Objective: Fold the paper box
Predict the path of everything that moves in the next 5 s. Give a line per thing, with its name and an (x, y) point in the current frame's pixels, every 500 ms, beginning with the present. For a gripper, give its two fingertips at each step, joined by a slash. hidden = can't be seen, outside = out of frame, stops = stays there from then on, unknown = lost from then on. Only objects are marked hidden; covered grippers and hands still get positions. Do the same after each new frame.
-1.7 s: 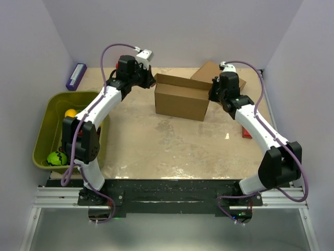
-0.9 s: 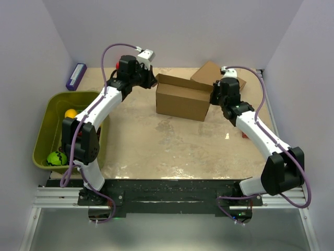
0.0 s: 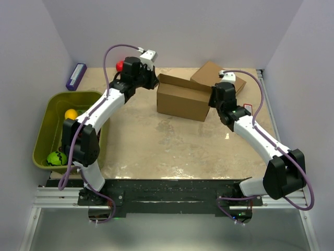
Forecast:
robot's right gripper: (213, 97)/(213, 97) (212, 97)/(212, 97) (212, 98)/(212, 98) (211, 99)/(212, 99) (212, 99)/(212, 99) (212, 99)/(212, 99) (212, 99)/(212, 99) (210, 101)/(217, 101) (210, 105)/(225, 106) (214, 102)/(225, 102) (218, 99)/(218, 99)

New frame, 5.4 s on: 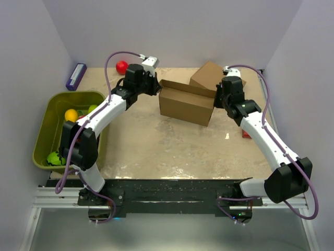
robot's right gripper: (217, 99)/(217, 99) (216, 99)/(216, 99) (216, 102)/(216, 102) (212, 105)/(223, 106) (198, 96)/(206, 96) (185, 98)/(189, 98) stops

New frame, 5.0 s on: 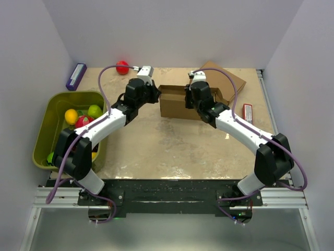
robot's left gripper: (160, 93)/(160, 93) (161, 93)/(161, 93) (159, 93)/(162, 94) (156, 89)/(162, 91) (158, 86)/(161, 87) (160, 88)/(160, 88) stops
robot's right gripper: (186, 98)/(188, 98) (186, 98)/(188, 98) (186, 98)/(188, 98) (186, 98)/(188, 98) (186, 98)/(188, 98) (186, 98)/(188, 98) (186, 98)/(188, 98) (183, 100)/(191, 99) (204, 106)/(219, 105) (217, 101)/(229, 101) (221, 104)/(223, 104)

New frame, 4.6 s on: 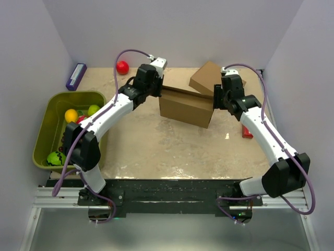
robot's right gripper: (217, 103)/(227, 102) (220, 104)/(220, 104) (219, 103)/(219, 103) (219, 103)/(219, 103) (219, 102)/(219, 102) (216, 100)/(217, 100) (217, 100)/(217, 100) (217, 102)/(217, 102) (217, 103)/(217, 103) (217, 103)/(217, 103) (217, 104)/(219, 105)

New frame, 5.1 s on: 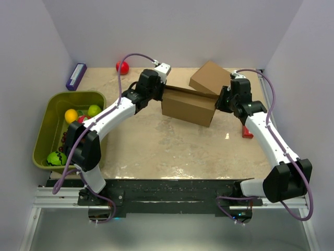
robot's left gripper: (162, 92)/(163, 92) (162, 92)/(163, 92) (163, 92)/(164, 92) (164, 92)/(164, 92) (164, 93)/(165, 93) (165, 93)/(165, 93) (163, 92)/(166, 93) (159, 92)/(170, 98) (153, 79)/(164, 82) (161, 80)/(171, 82) (163, 84)/(170, 86)

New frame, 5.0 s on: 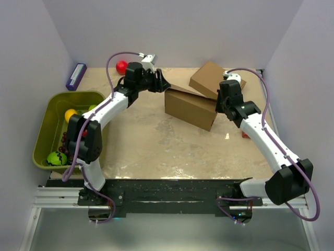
robot's left gripper: (163, 84)/(170, 85) (164, 85)/(169, 86) (164, 87)/(167, 88) (163, 90)/(166, 91) stops
robot's right gripper: (221, 106)/(221, 106) (219, 106)/(220, 106) (217, 108)/(217, 108) (216, 107)/(216, 107) (205, 112)/(219, 114) (216, 99)/(231, 104) (213, 101)/(223, 106) (212, 101)/(222, 106) (211, 100)/(220, 104) (213, 103)/(218, 105) (213, 106)/(218, 109)

